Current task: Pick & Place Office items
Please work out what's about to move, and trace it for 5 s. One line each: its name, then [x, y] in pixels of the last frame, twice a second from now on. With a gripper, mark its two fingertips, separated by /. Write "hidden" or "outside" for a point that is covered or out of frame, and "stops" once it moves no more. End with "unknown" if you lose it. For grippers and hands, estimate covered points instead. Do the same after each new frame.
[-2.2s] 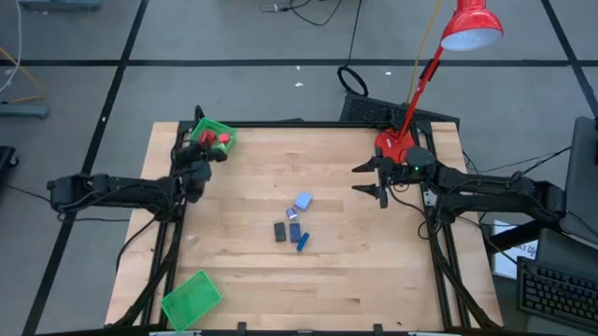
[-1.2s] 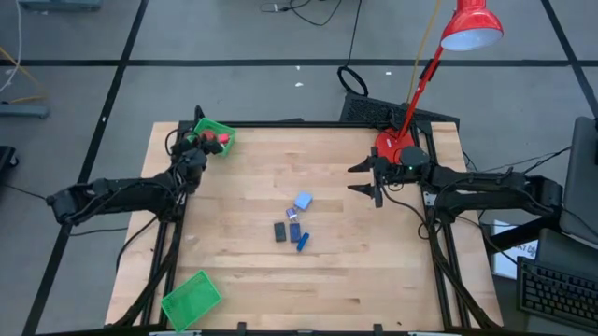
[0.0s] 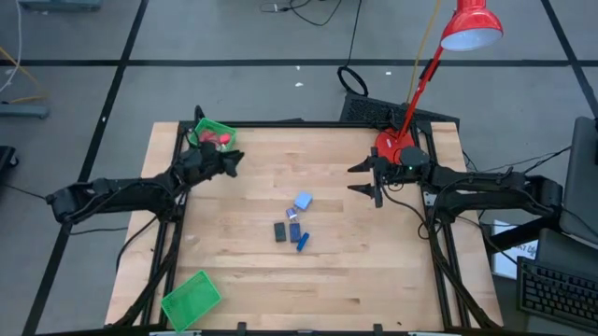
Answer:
blue eraser with label: [303, 242] [303, 242] [303, 242] [303, 242] [303, 242] [304, 242] [306, 242] [311, 231] [318, 208] [319, 197] [318, 197]
robot's left gripper: [240, 151]/[244, 153] [246, 154]/[249, 157] [243, 152]/[248, 155] [250, 157]/[255, 166] [251, 158]/[255, 168] [251, 158]/[255, 168] [251, 159]/[255, 168] [251, 158]/[256, 168] [256, 169]/[258, 181] [286, 180]/[288, 195] [308, 190]/[309, 204]
robot's right gripper: [347, 185]/[347, 171] [339, 202]/[338, 186] [320, 234]/[314, 219] [309, 248]/[303, 233] [307, 247]/[301, 233] [308, 245]/[303, 234] [307, 242]/[305, 238] [313, 235]/[311, 231] [324, 207]/[323, 203] [324, 197]/[323, 193] [323, 196]/[323, 192]

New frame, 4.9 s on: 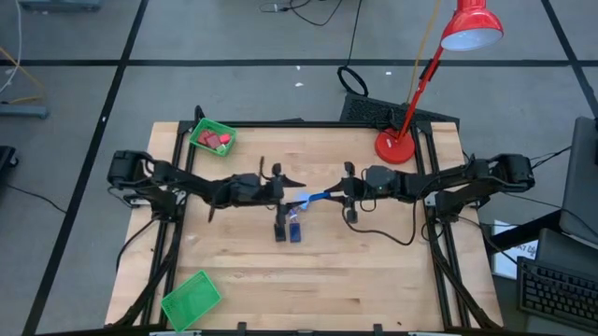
blue eraser with label: [319, 197] [317, 197] [317, 197] [317, 196] [316, 194] [292, 208] [259, 255] [227, 281] [202, 289] [194, 289] [187, 298]
robot's left gripper: [306, 186]/[308, 201] [310, 190]/[311, 203] [312, 188]/[313, 201] [312, 191]/[312, 199] [311, 190]/[312, 195] [293, 198]/[293, 202] [258, 253]/[258, 257] [223, 277]/[223, 280] [197, 282]/[199, 284] [190, 285]/[194, 288] [200, 280]/[204, 283]
robot's right gripper: [323, 196]/[323, 193] [321, 197]/[321, 193] [321, 198]/[321, 194] [321, 198]/[321, 194] [322, 202]/[322, 194] [339, 200]/[338, 187] [345, 198]/[344, 185] stops

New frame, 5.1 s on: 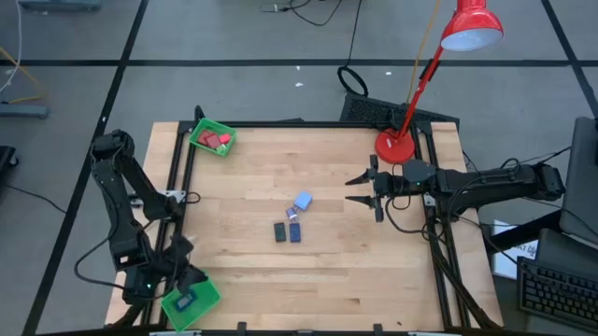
robot's left gripper: [205, 276]/[208, 280] [231, 228]/[234, 234] [271, 224]/[272, 233] [276, 189]/[279, 200] [264, 180]/[267, 194] stops
robot's right gripper: [346, 196]/[345, 185] [345, 196]/[345, 184] [345, 196]/[345, 184] [338, 200]/[337, 188] [320, 213]/[319, 196] [311, 212]/[311, 196] [319, 235]/[313, 221] [306, 215]/[303, 199] [304, 209]/[300, 193] [307, 217]/[302, 203] [303, 217]/[300, 202]

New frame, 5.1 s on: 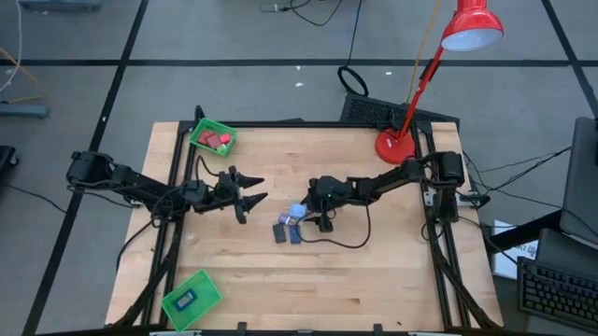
light blue box: [298, 211] [296, 208] [294, 205] [293, 203] [293, 203] [292, 204] [293, 204] [294, 204] [293, 204] [294, 205] [293, 190]
small purple and white item: [285, 219] [284, 219] [283, 219] [282, 218] [282, 218] [281, 218] hidden [269, 224] stops
robot's left gripper: [264, 180]/[268, 194] [264, 179]/[268, 193] [264, 179]/[268, 193] [280, 187]/[286, 200] [295, 189]/[302, 202] [295, 197]/[298, 211] [292, 198]/[296, 212] [296, 199]/[299, 213] [296, 199]/[299, 213] [296, 200]/[299, 211] [299, 193]/[302, 204]
robot's right gripper: [303, 219]/[300, 204] [302, 212]/[301, 202] [302, 202]/[304, 192] [311, 208]/[310, 198] [340, 203]/[337, 190] [346, 202]/[343, 189] stops

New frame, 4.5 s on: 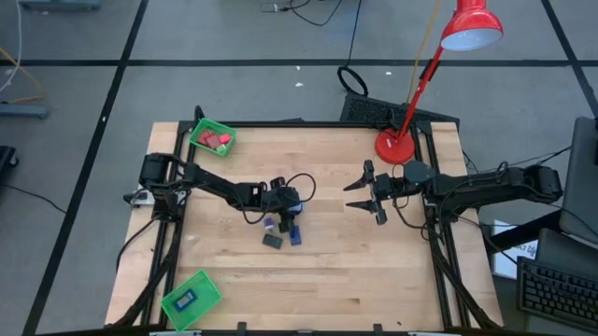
light blue box: [294, 205] [293, 190] [292, 175] [275, 177] [241, 160] [224, 144] [211, 131] hidden hidden hidden [222, 140]
robot's left gripper: [296, 200]/[299, 211] [299, 193]/[302, 204] [292, 169]/[298, 180] [275, 170]/[282, 182] [240, 154]/[251, 161] [212, 133]/[224, 133] [207, 131]/[219, 128] [208, 130]/[221, 126] [233, 136]/[244, 138] [256, 152]/[263, 159] [265, 170]/[269, 182]
robot's right gripper: [346, 203]/[343, 190] [346, 203]/[343, 190] [346, 203]/[343, 190] [346, 203]/[343, 191] [346, 203]/[343, 190] [346, 202]/[343, 189] [345, 200]/[343, 187] [345, 200]/[343, 188] [345, 201]/[343, 188] [342, 202]/[340, 190] [330, 210]/[328, 197]

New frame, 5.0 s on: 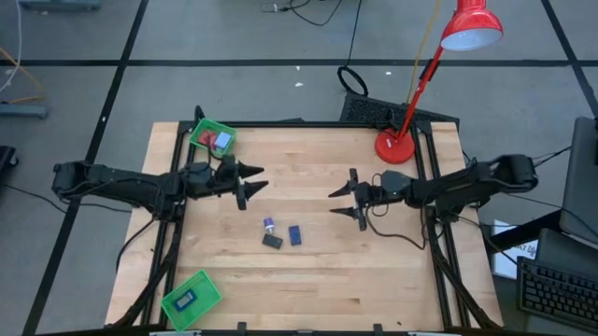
robot's left gripper: [265, 170]/[269, 182] [270, 180]/[273, 193] [293, 227]/[293, 244] [298, 224]/[301, 241] [292, 223]/[298, 237] [292, 214]/[300, 234] [296, 225]/[299, 246] [295, 226]/[299, 246] [296, 228]/[300, 248] [296, 230]/[299, 246] [298, 232]/[301, 250]
robot's right gripper: [330, 210]/[328, 197] [322, 221]/[319, 208] [327, 213]/[325, 200] stops

